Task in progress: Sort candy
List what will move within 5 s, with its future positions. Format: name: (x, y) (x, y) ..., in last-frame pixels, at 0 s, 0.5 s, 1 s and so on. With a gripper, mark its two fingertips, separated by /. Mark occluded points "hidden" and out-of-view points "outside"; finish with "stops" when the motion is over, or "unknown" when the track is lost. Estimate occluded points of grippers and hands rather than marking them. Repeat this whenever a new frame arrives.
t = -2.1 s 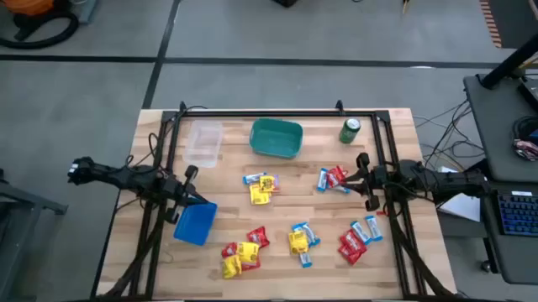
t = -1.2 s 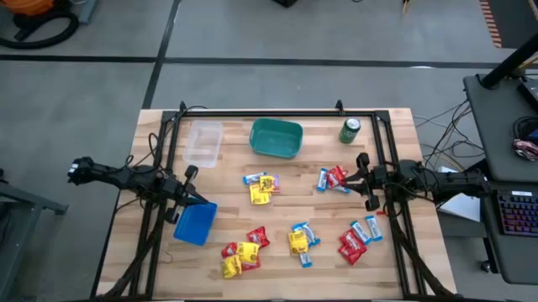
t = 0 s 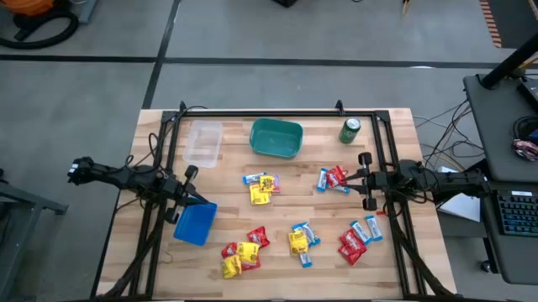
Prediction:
robot's left gripper: (207, 203)/(207, 203) (193, 188)/(193, 188) (199, 183)/(199, 183) (216, 179)/(216, 179) (224, 182)/(224, 182) (240, 188)/(240, 188) (238, 186)/(238, 186) stops
robot's right gripper: (340, 186)/(340, 183) (341, 182)/(340, 180) (339, 184)/(339, 182) (334, 181)/(334, 179) (330, 174)/(330, 172) (328, 177)/(329, 175) (337, 181)/(342, 175) (331, 182)/(340, 174) (331, 180)/(337, 174) (333, 178)/(334, 177) (332, 176)/(332, 176)

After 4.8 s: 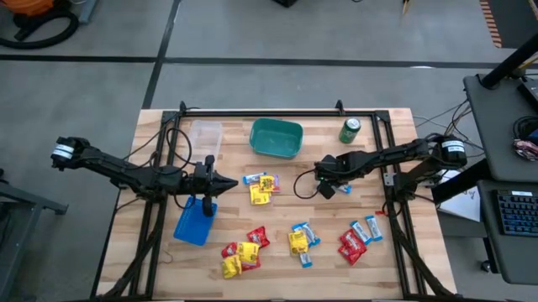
red candy packet: hidden hidden hidden hidden hidden hidden (299, 159) (292, 155) (286, 151) (281, 148) (281, 148)
robot's left gripper: (238, 184)/(238, 184) (238, 183)/(238, 183) (238, 182)/(238, 182) (238, 182)/(238, 182) (238, 182)/(238, 182) (238, 182)/(238, 182) (238, 180)/(238, 180) (237, 180)/(237, 180) (238, 180)/(238, 180) (245, 186)/(245, 186) (256, 185)/(257, 190)
robot's right gripper: (333, 177)/(333, 177) (332, 172)/(332, 172) (333, 178)/(337, 174) (329, 180)/(334, 175) (331, 177)/(331, 177) (324, 169)/(324, 169) (297, 152)/(297, 152) (285, 134)/(285, 134) (279, 135)/(284, 131) (288, 151)/(293, 142) (298, 168)/(302, 158)

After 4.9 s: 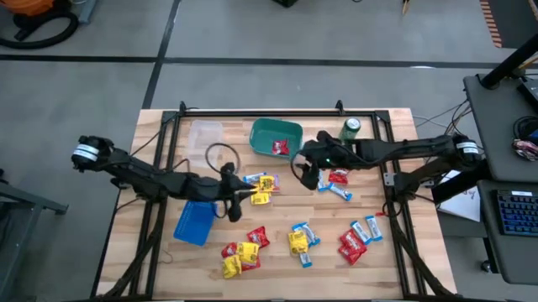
blue and white candy bar: (255, 178) (255, 178) (255, 177) (255, 177) (250, 173) (241, 167) hidden hidden hidden hidden (208, 150)
robot's left gripper: (256, 188)/(257, 192) (252, 177)/(254, 185) (252, 173)/(254, 179) (252, 175)/(254, 182) (252, 178)/(252, 179) (242, 174)/(243, 174) (204, 145)/(205, 145) (199, 143)/(202, 145) (201, 145)/(206, 149) (228, 164)/(231, 168) (243, 177)/(245, 182)
robot's right gripper: (297, 165)/(300, 155) (307, 177)/(310, 167) (312, 179)/(315, 169) (313, 179)/(316, 169) (313, 179)/(316, 169) (313, 180)/(316, 170) (310, 180)/(313, 170) (310, 179)/(313, 170) (309, 180)/(313, 170) (314, 189)/(318, 182) (335, 196)/(342, 190)

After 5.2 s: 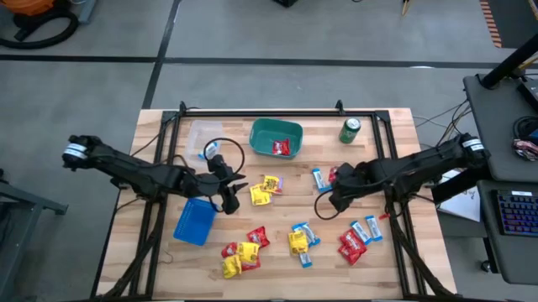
blue and white candy bar: hidden hidden hidden hidden (310, 199) (295, 210) (293, 210) (290, 209) (261, 178) (211, 147) hidden
robot's left gripper: (246, 178)/(248, 183) (248, 177)/(250, 183) (249, 177)/(251, 183) (251, 177)/(253, 182) (267, 188)/(268, 195) (284, 201)/(284, 214) (287, 204)/(286, 215) (286, 207)/(286, 207) (258, 171)/(258, 171) (200, 133)/(200, 133) (195, 132)/(199, 133)
robot's right gripper: (343, 195)/(350, 189) (343, 199)/(349, 191) (339, 195)/(342, 190) (339, 194)/(340, 194) (307, 205)/(307, 205) (294, 213)/(294, 213) (290, 215)/(290, 214) (289, 213)/(289, 210) (294, 190)/(295, 179) stops

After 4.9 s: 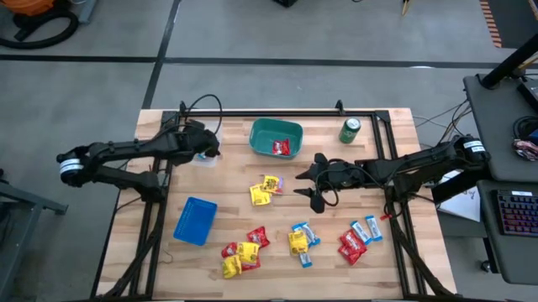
robot's left gripper: (195, 131)/(198, 133) (208, 140)/(212, 143) (239, 172)/(242, 177) (253, 193)/(254, 202) (256, 197)/(257, 207) (256, 194)/(257, 202) (256, 202)/(256, 202) (259, 208)/(259, 208) (255, 195)/(256, 197) (249, 192)/(256, 197) (251, 193)/(259, 199)
robot's right gripper: (294, 190)/(296, 178) (298, 191)/(301, 181) (308, 204)/(312, 195) (314, 208)/(317, 199) stops

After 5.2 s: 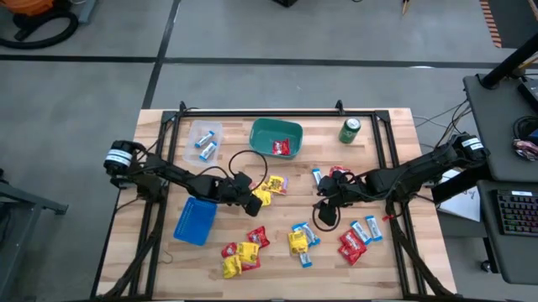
robot's left gripper: (251, 193)/(258, 199) (251, 193)/(258, 198) (255, 195)/(255, 196) (252, 195)/(252, 195) (251, 198)/(252, 198) (248, 195)/(250, 199) (251, 197)/(252, 206) (254, 199)/(254, 209) (254, 203)/(254, 203) (254, 199)/(254, 199) (207, 215)/(207, 215)

